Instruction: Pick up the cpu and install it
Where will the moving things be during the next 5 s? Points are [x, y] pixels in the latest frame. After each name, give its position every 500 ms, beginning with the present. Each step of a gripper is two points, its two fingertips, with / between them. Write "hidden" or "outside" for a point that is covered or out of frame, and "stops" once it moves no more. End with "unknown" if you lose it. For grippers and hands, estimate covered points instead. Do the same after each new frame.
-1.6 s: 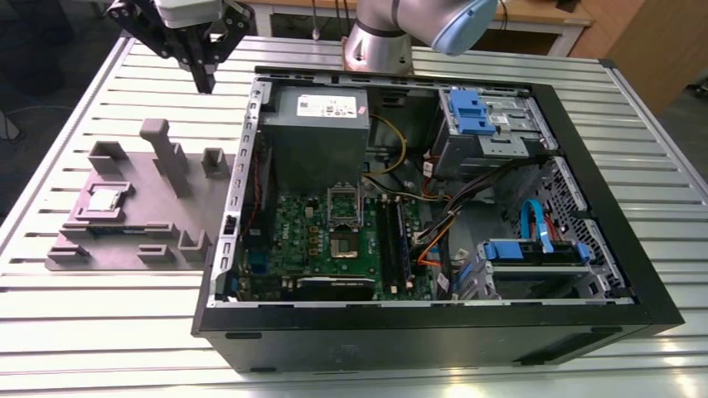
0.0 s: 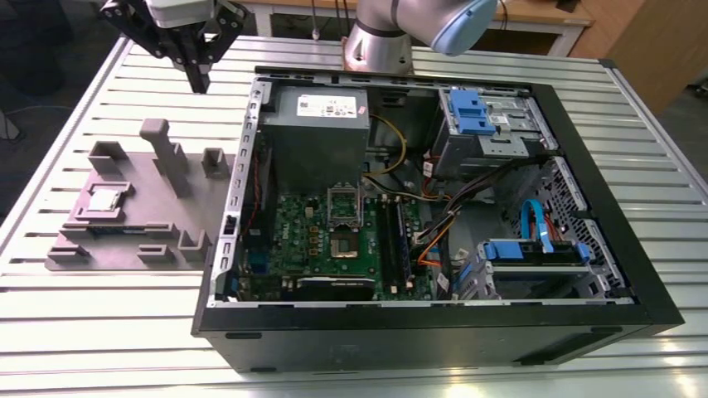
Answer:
gripper: [204, 96]/[203, 96] [203, 96]/[202, 96] [201, 96]/[200, 96] [192, 96]/[192, 96] [187, 96]/[186, 96] [184, 96]/[184, 96] [173, 97]/[173, 97] [157, 97]/[156, 97] [144, 98]/[144, 98] [135, 98]/[134, 98] [127, 98]/[126, 98]

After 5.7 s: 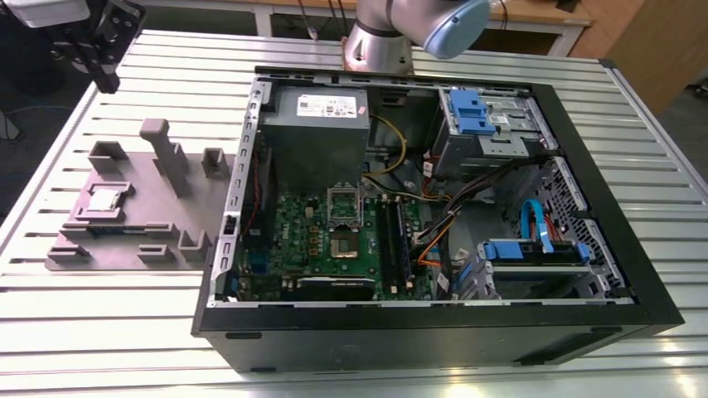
gripper: [114, 99]/[113, 99] [98, 100]/[97, 100] [83, 102]/[82, 102] [64, 103]/[64, 103] [54, 104]/[53, 104] [51, 104]/[51, 104] [51, 104]/[50, 104] [52, 104]/[49, 104] [61, 104]/[39, 103] [65, 104]/[34, 103] [65, 104]/[33, 103]

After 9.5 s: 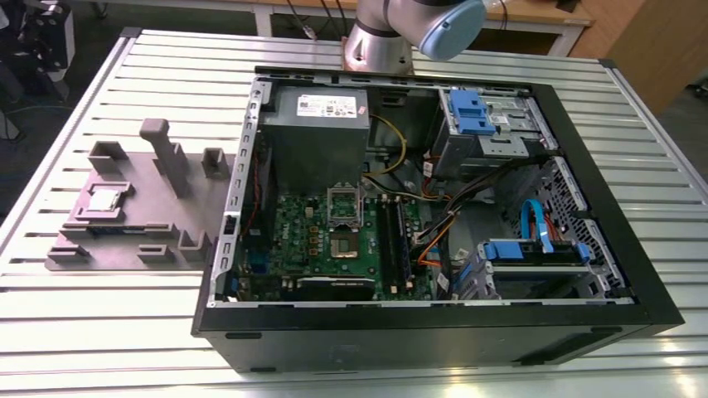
gripper: [64, 108]/[24, 110] [63, 110]/[23, 112] [64, 112]/[24, 113] [65, 114]/[25, 115] [66, 119]/[26, 121] [68, 128]/[28, 129] [71, 132]/[33, 133] [75, 135]/[38, 135] stops

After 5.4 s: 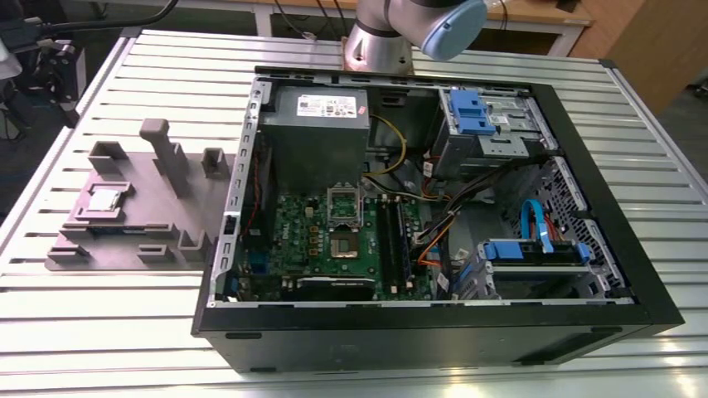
gripper: [76, 134]/[38, 135] [76, 135]/[39, 135] [77, 135]/[39, 136] [78, 137]/[41, 137] [79, 138]/[42, 139] [80, 140]/[43, 141] [81, 144]/[44, 145] [83, 148]/[47, 149] [84, 150]/[48, 150] stops

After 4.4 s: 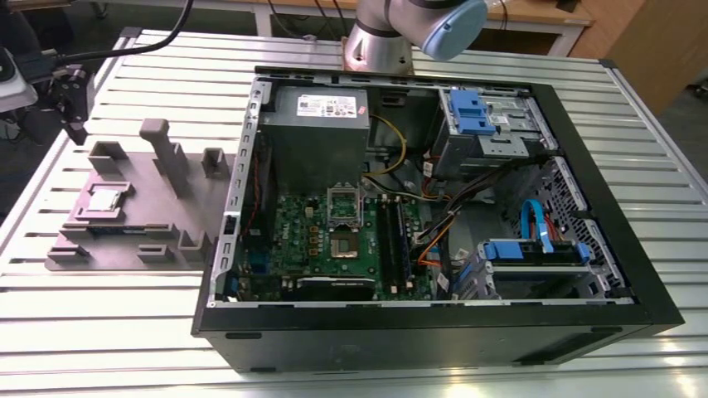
gripper: [85, 151]/[49, 152] [86, 153]/[50, 153] [87, 154]/[51, 155] [88, 156]/[52, 156] [88, 158]/[52, 159] [88, 160]/[52, 161] [88, 163]/[53, 164] [90, 166]/[55, 167] [92, 169]/[57, 169] [95, 172]/[57, 173] [99, 175]/[58, 176]

